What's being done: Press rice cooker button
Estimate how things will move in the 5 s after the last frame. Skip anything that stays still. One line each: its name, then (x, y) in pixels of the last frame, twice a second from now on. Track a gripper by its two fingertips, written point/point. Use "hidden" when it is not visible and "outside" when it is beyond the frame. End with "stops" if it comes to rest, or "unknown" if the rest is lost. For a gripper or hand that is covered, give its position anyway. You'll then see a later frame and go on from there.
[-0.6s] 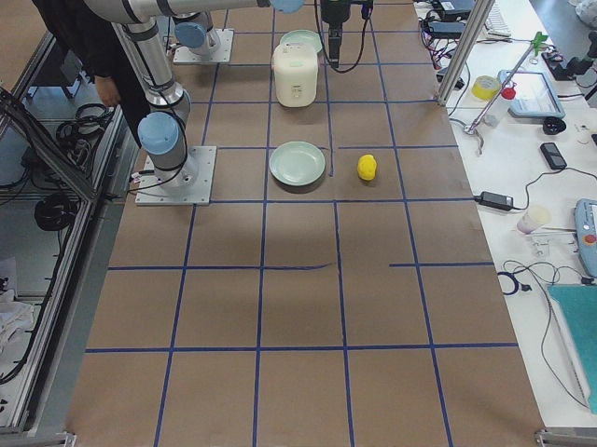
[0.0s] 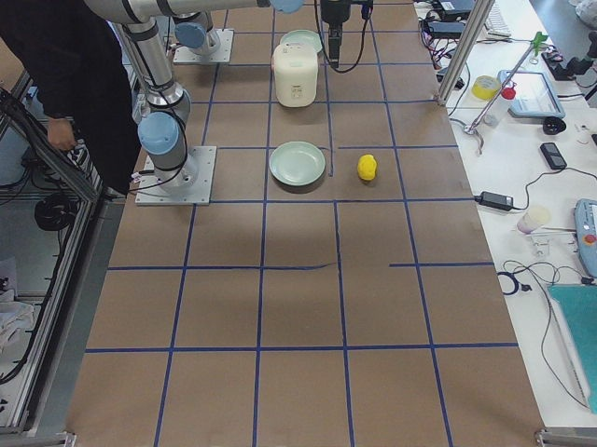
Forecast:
black robot gripper: (335, 67)/(335, 65) (335, 67)/(335, 65) (336, 67)/(336, 65) (335, 66)/(335, 64) (333, 58)/(333, 57) (328, 53)/(328, 51) (315, 53)/(315, 51) (302, 53)/(302, 51) (300, 58)/(300, 56) (297, 63)/(297, 62) (300, 65)/(300, 63)

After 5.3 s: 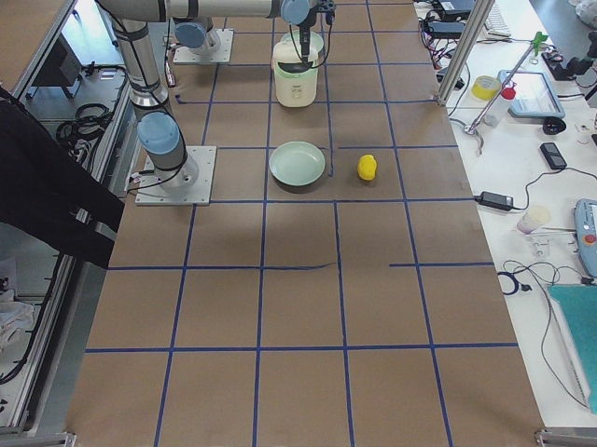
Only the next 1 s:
white rice cooker lid: (295, 50) (293, 30) (294, 26)
black robot gripper: (305, 63)/(305, 61) (321, 58)/(321, 56) (334, 61)/(334, 60)

